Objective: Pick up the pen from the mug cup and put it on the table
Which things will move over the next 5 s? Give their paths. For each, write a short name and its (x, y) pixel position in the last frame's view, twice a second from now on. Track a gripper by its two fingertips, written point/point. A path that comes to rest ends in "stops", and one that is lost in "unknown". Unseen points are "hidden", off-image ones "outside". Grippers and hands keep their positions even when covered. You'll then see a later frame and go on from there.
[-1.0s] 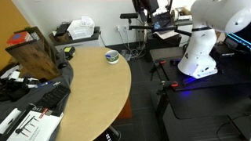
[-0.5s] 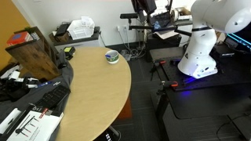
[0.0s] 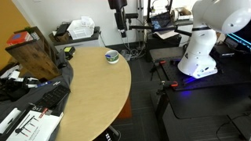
gripper: (125, 31)/(124, 37) (119, 38)/(112, 43) (122, 38)/(112, 42) (123, 40)/(111, 42) (123, 38)/(111, 38) (122, 38)/(111, 38) (117, 46)/(109, 45) (114, 52)/(109, 49) (112, 54)/(108, 51) (112, 57)/(109, 55) (111, 58)/(109, 55)

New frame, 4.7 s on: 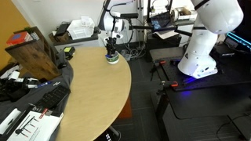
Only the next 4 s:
blue-capped marker pen: (111, 57) (111, 57) (111, 57) (112, 53) (109, 58) (106, 65) (105, 74) (107, 79) (108, 81)
gripper: (111, 58)/(109, 55) (111, 58)/(109, 56) (110, 57)/(109, 56) (111, 53)/(110, 52) (108, 52)/(106, 51) (105, 65)/(104, 65) (103, 74)/(102, 73) (106, 76)/(105, 74) (109, 57)/(103, 54)

